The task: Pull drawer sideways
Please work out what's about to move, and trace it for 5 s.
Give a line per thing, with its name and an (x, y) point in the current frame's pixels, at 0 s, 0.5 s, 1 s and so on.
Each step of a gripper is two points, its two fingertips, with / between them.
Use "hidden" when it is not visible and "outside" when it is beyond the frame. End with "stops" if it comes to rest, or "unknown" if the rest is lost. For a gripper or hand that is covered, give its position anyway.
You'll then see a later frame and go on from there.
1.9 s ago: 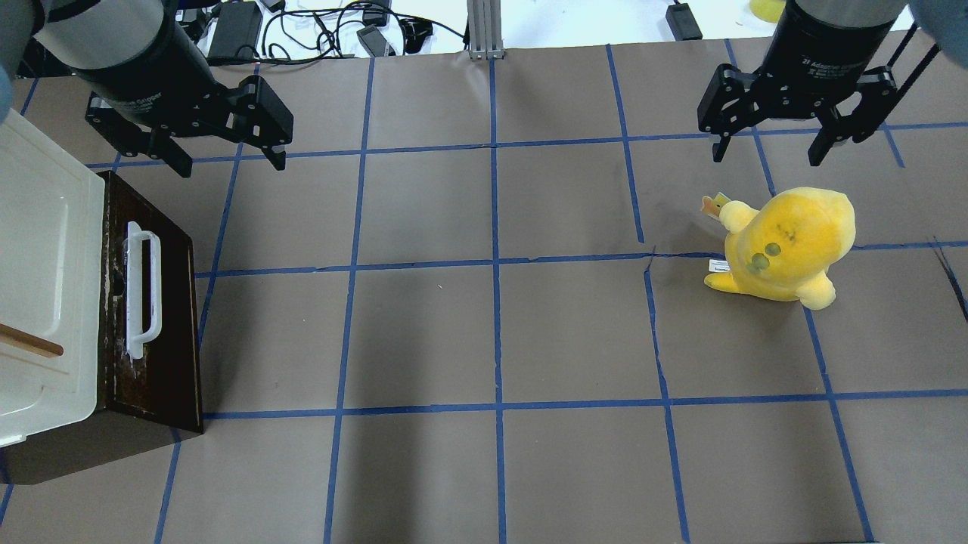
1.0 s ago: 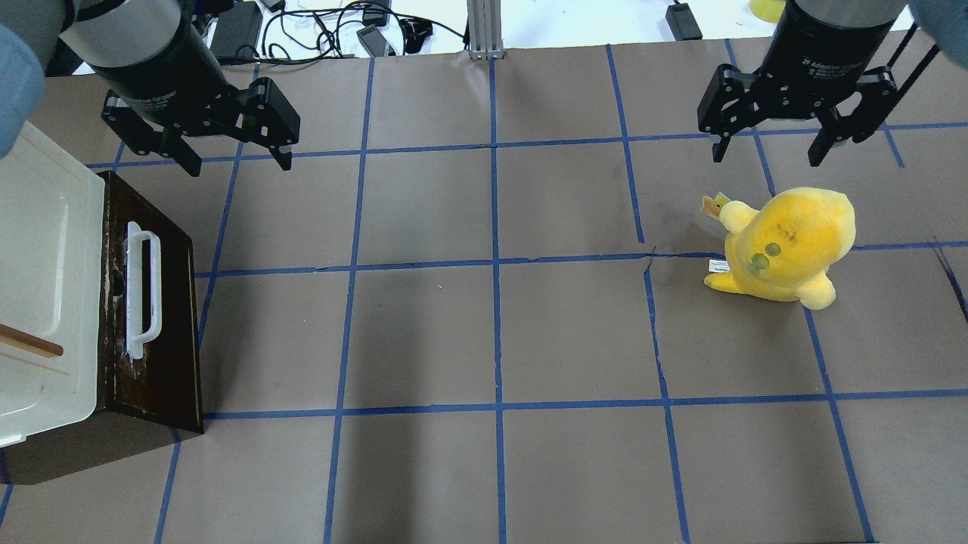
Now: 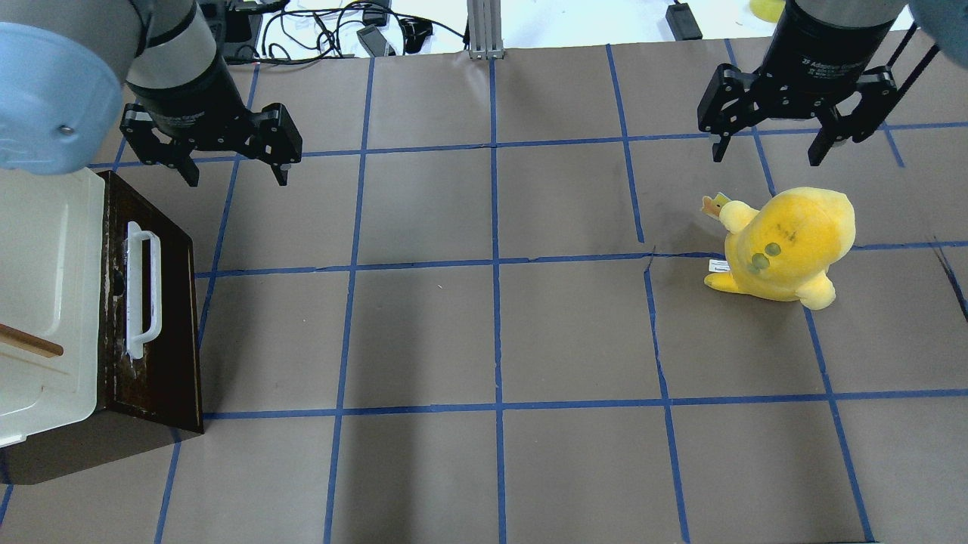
left gripper: (194, 184)/(283, 184) (192, 227)/(245, 201) (190, 270)/(207, 219) (173, 296)/(173, 234) (159, 310)/(157, 256) (148, 309)/(146, 263) (144, 304)/(143, 270) (147, 299)/(145, 274) stops

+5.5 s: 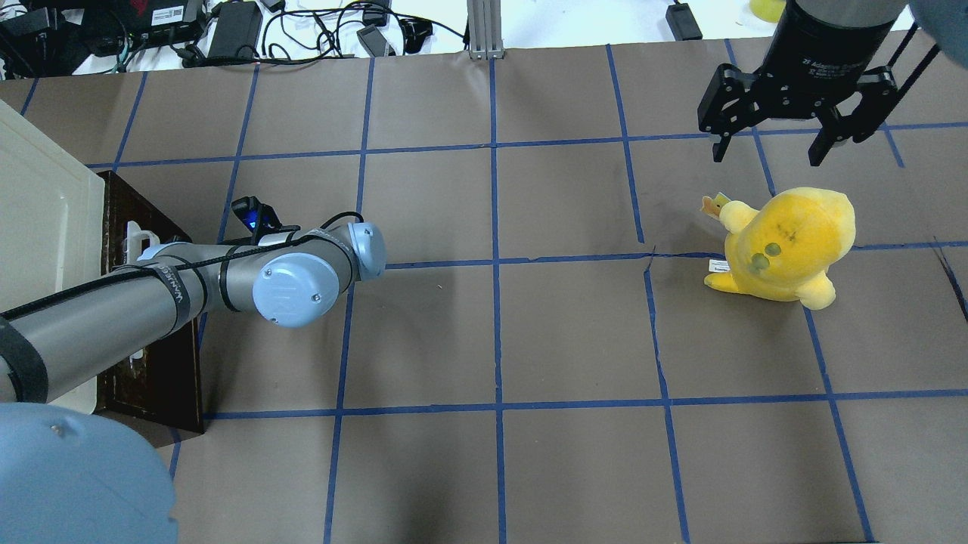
dark wooden drawer with white handle: (91, 307) (91, 306) (95, 302) (112, 298) (128, 295) (147, 291) (162, 289) (170, 289) stops
left gripper: (153, 295)/(151, 280) (154, 294)/(152, 278) (160, 290)/(159, 275) (177, 286)/(175, 271) (194, 283)/(192, 267) (214, 278)/(212, 263) (229, 275)/(228, 260) (237, 275)/(236, 260) (240, 276)/(239, 255) (268, 242)/(278, 198) (283, 196)/(335, 181)

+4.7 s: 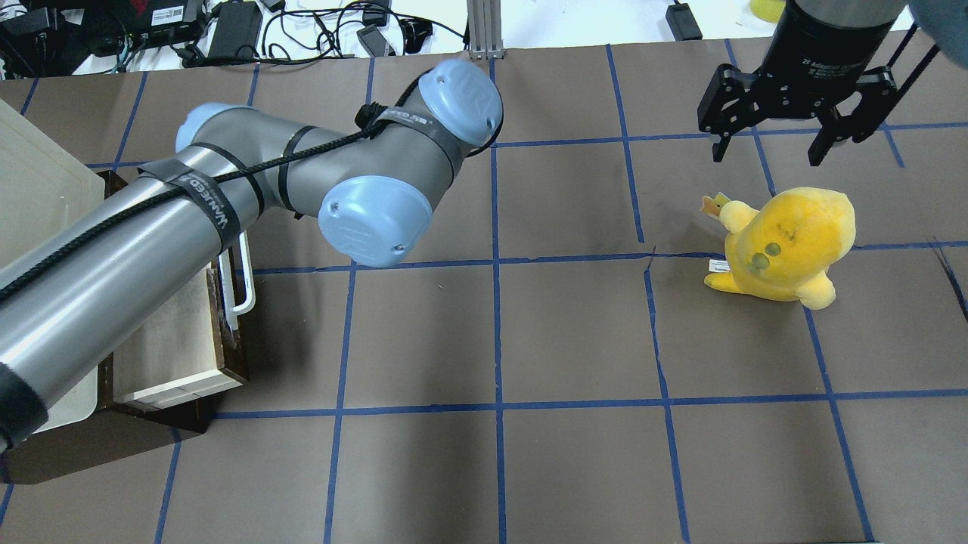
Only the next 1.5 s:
left gripper: (280, 227)/(295, 174) (284, 181)/(354, 185) (238, 169)/(316, 167) (214, 179)/(294, 173)

